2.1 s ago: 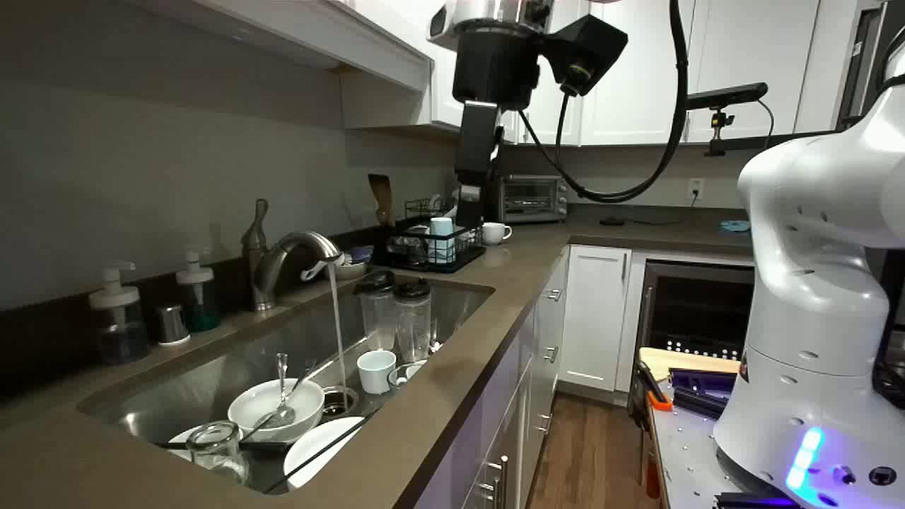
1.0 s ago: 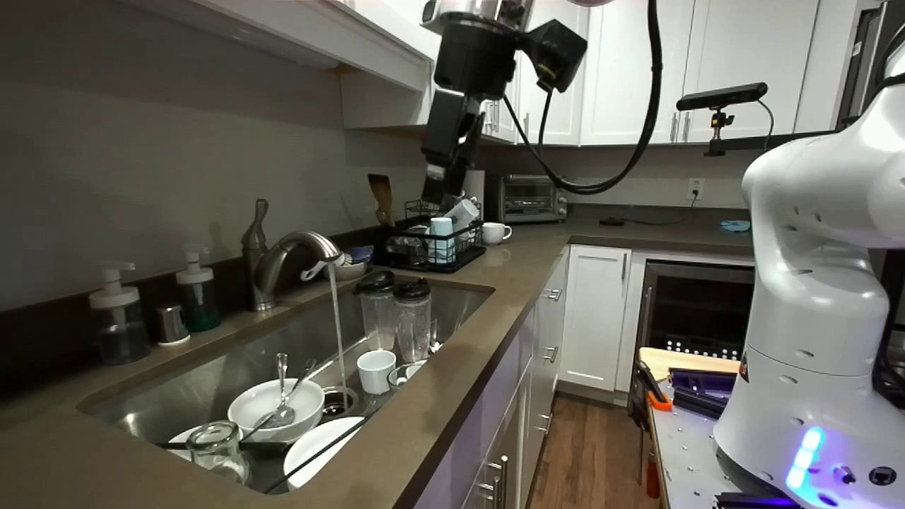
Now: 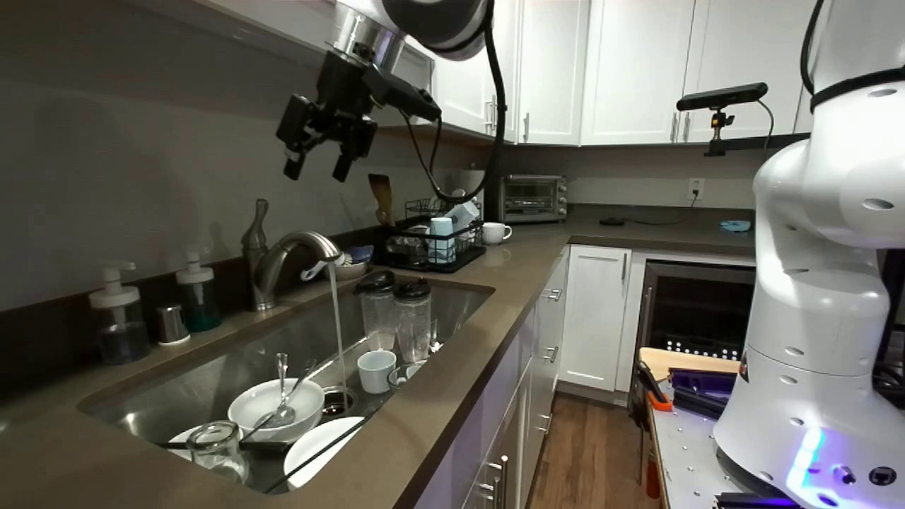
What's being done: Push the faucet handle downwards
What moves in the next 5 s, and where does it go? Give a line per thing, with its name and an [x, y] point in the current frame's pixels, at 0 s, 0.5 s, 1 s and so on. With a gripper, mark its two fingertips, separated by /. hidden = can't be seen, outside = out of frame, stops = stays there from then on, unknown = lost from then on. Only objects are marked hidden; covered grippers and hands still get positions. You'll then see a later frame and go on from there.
gripper: [337, 180]/[293, 177] [332, 179]/[284, 171] [340, 152]/[297, 143] [281, 159]/[231, 150] [289, 159]/[241, 151] [294, 156]/[249, 148] [288, 178]/[242, 172] [272, 176]/[245, 173] [257, 181]/[253, 181] [258, 190]/[256, 190] [253, 195]/[251, 195]

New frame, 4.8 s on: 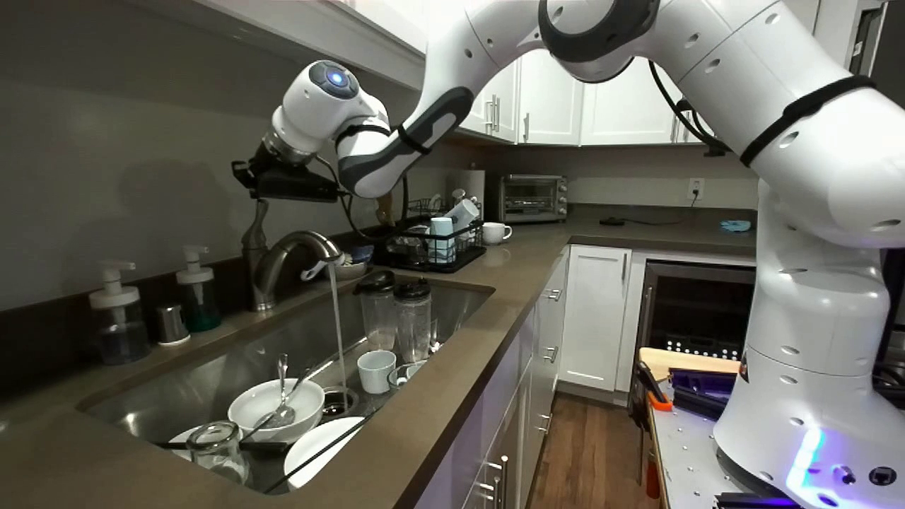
gripper: [254, 194]/[252, 194] [256, 195]/[253, 195] [258, 195]/[256, 195] [273, 205]/[271, 205] [295, 216]/[293, 216] [290, 186]/[288, 185] [269, 184]/[267, 183] [258, 194]/[256, 194] [258, 195]/[256, 195] [268, 215]/[266, 215] [280, 193]/[278, 193]

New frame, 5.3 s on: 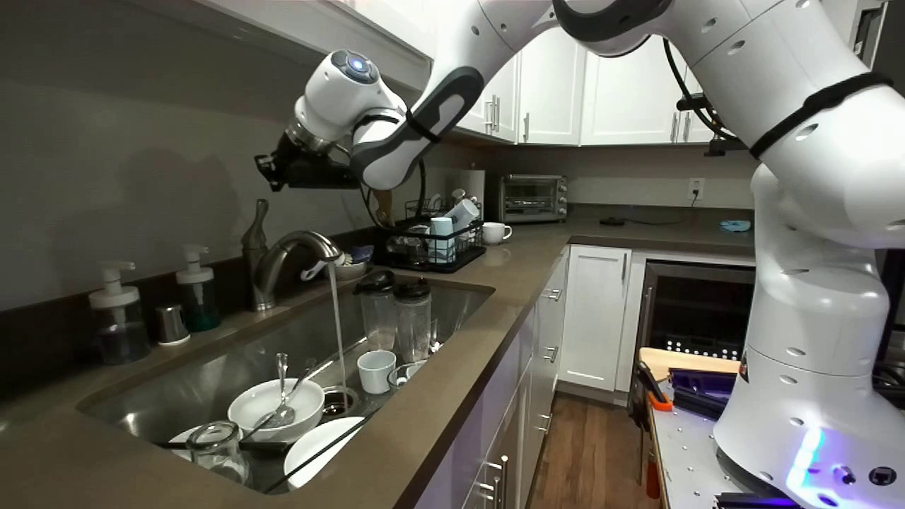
gripper: [276, 188]/[274, 188] [273, 190]/[271, 189] [263, 184]/[261, 184] [255, 190]/[253, 189] [255, 196]/[253, 195] [256, 197]/[254, 197] [271, 211]/[269, 211] [280, 194]/[278, 194] [273, 189]/[271, 189] [264, 192]/[262, 192] [258, 196]/[256, 196]

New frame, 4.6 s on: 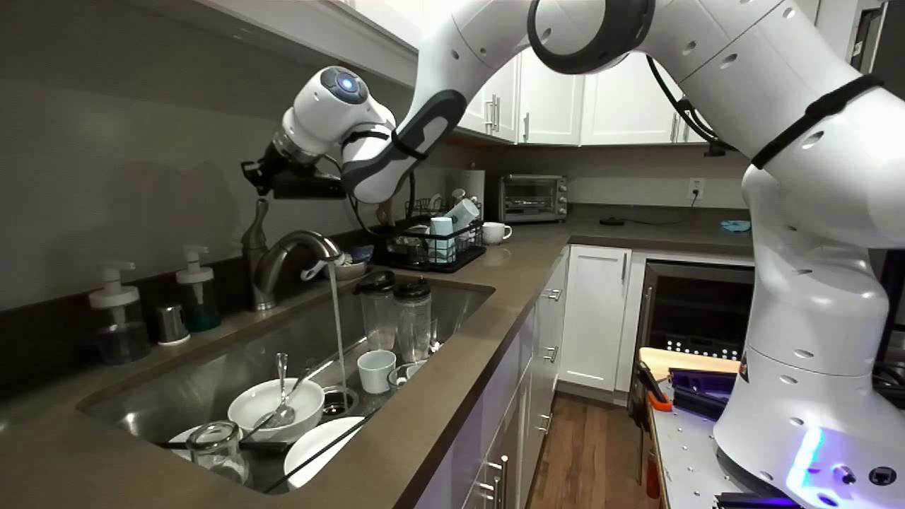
gripper: [262, 192]/[260, 192] [258, 197]/[256, 197] [259, 197]/[257, 197] [261, 198]/[260, 198] [271, 205]/[269, 205] [280, 205]/[278, 205] [296, 203]/[294, 203] [314, 207]/[313, 207] [341, 211]/[333, 211] [374, 204]/[346, 204] [409, 193]/[372, 198]

